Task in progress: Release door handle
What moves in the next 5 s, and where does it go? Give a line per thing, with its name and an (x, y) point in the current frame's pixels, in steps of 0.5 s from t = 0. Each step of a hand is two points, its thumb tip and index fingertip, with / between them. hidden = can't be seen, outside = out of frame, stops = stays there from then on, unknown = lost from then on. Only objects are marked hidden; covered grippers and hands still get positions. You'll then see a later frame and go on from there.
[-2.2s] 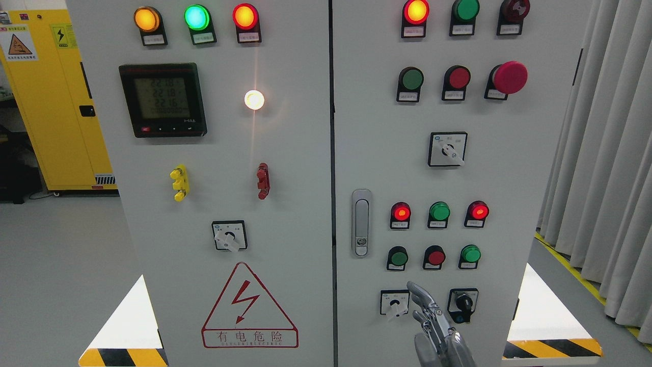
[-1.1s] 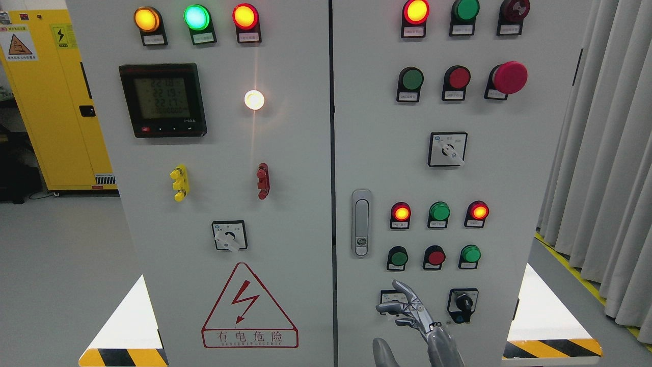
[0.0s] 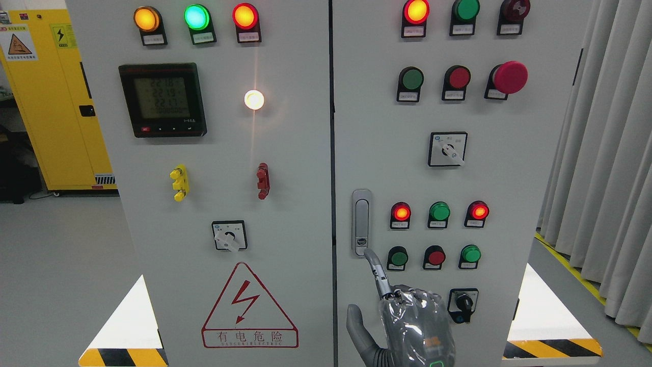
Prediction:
five-fingered robot hand: (352, 306)/(365, 250) (348, 299)/(360, 243) (346, 295)/(360, 241) (347, 291)/(360, 240) (350, 289)/(361, 240) (350, 289)/(360, 240) (350, 289)/(360, 240) (349, 290)/(360, 240) stops

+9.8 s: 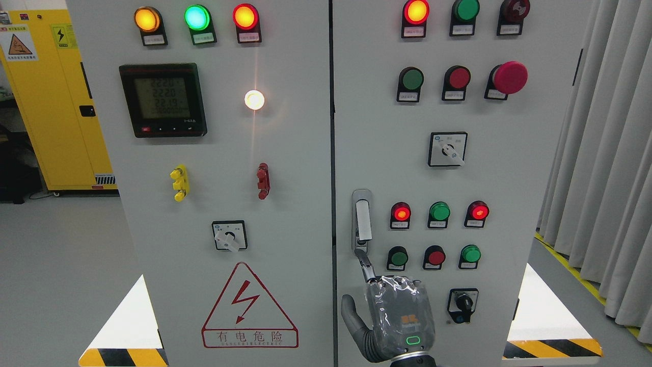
five-fingered robot hand: (346, 297)/(358, 250) (348, 294)/(360, 250) (358, 303)/(366, 287) (362, 306)/(373, 302) (345, 305)/(377, 312) (344, 285)/(379, 296) (343, 265)/(382, 281) (344, 249)/(385, 266) (345, 242)/(385, 259) (349, 237)/(387, 256) (352, 236)/(388, 255)

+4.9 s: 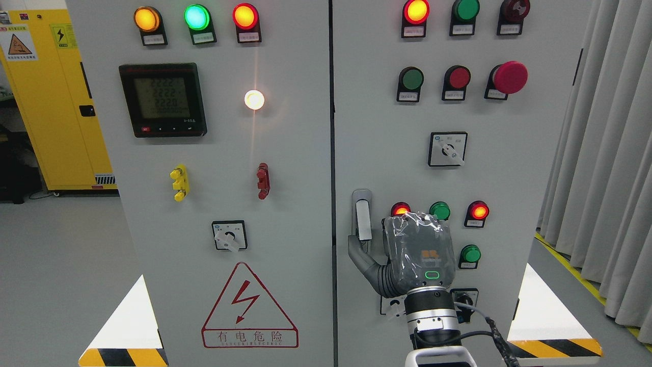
five-fingered robot hand: (351, 236)/(388, 255) (352, 236)/(389, 255) (356, 236)/(390, 256) (359, 233)/(391, 256) (362, 232)/(393, 255) (363, 232)/(397, 254) (366, 232)/(402, 253) (370, 232)/(406, 252) (373, 231)/(409, 251) stops

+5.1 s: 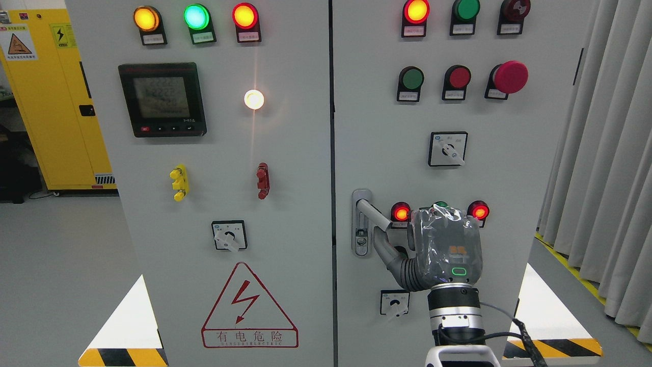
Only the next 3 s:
five-fingered robot hand: (376, 227)/(413, 249) (377, 225)/(414, 248) (379, 224)/(416, 246) (381, 222)/(418, 243) (383, 221)/(419, 241) (383, 225)/(419, 247) (383, 251)/(414, 264)

